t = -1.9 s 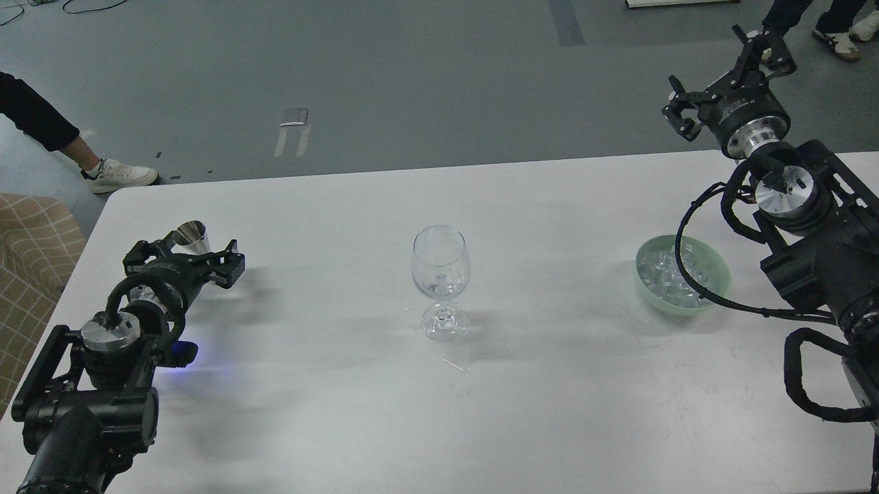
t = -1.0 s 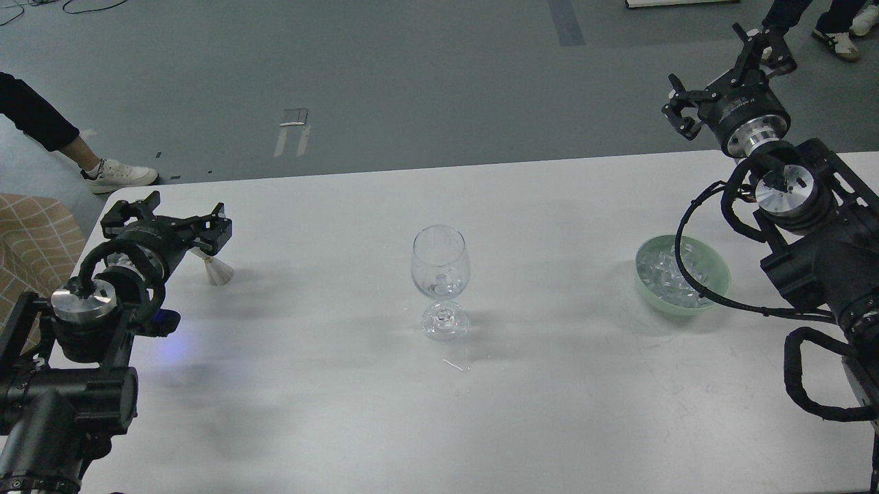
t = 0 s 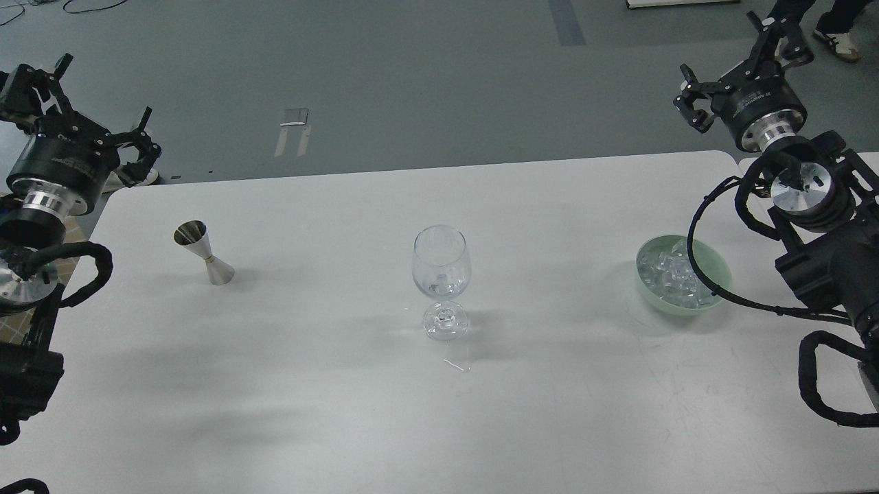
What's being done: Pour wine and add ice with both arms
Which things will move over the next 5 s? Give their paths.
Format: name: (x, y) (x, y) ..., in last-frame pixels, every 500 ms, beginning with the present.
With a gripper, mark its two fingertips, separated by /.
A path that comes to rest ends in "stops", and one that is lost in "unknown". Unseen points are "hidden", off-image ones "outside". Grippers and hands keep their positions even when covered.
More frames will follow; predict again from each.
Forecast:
robot's left gripper: (65, 60)/(140, 108) outside/(159, 53) (149, 40)/(202, 89) (171, 32)/(228, 82) (173, 39)/(230, 87) (182, 39)/(238, 87) (183, 41)/(238, 89) (190, 47)/(244, 95) (191, 55)/(245, 102) (191, 59)/(245, 106) (191, 64)/(244, 110)
robot's right gripper: (752, 18)/(689, 66) (760, 10)/(695, 61) outside/(709, 62) (720, 17)/(716, 77) (709, 49)/(746, 79) (661, 119)/(704, 122) (663, 209)/(698, 202) (681, 246)/(716, 237) (688, 261)/(719, 253) (666, 275)/(696, 267) (666, 282)/(696, 273)

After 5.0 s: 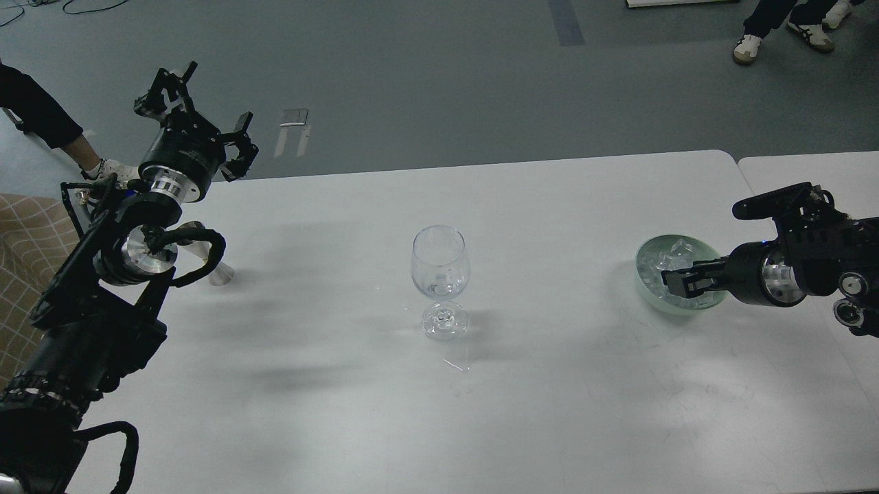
clear ice cube: (670, 273) (670, 273) (670, 273) (682, 252) (693, 228) (623, 191) (514, 172) (442, 186) (437, 197) (436, 207) (439, 210)
robot's right gripper: (666, 282)/(696, 273) (660, 282)/(688, 274) (668, 280)/(689, 274) (676, 284)/(685, 282) (688, 251)/(696, 249) (633, 192)/(638, 190) (512, 183)/(517, 182) (437, 199)/(442, 197) (430, 209)/(436, 207) (429, 220)/(436, 217) (432, 222)/(439, 219)

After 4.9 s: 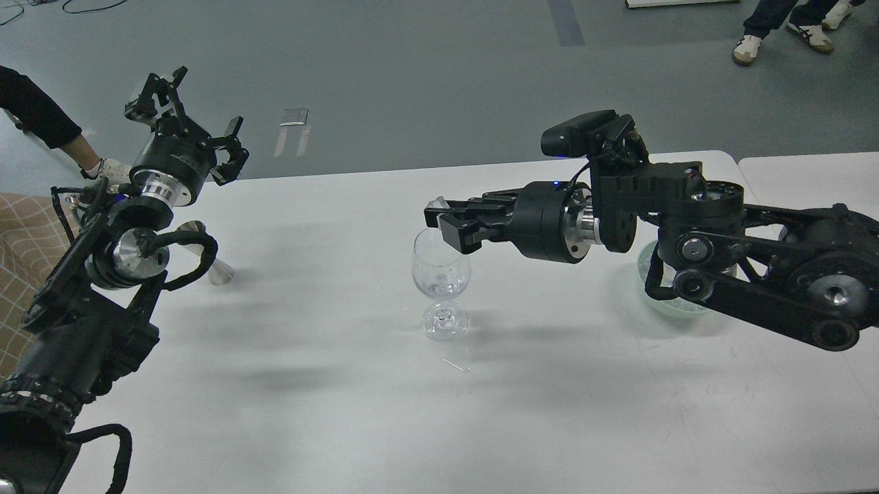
clear ice cube: (438, 207) (442, 229) (441, 251) (440, 273) (439, 285) stops
robot's left gripper: (181, 70)/(234, 115) (182, 71)/(236, 116) (183, 71)/(236, 116) (183, 71)/(236, 116) (183, 70)/(236, 116) (184, 69)/(237, 114) (181, 46)/(236, 95) (175, 26)/(232, 75) (184, 22)/(240, 71) (188, 21)/(245, 69) unknown
robot's right gripper: (432, 220)/(438, 216) (435, 242)/(442, 238) (433, 240)/(448, 232) (431, 236)/(450, 226) (413, 180)/(464, 162) outside outside outside outside/(588, 6) outside unknown

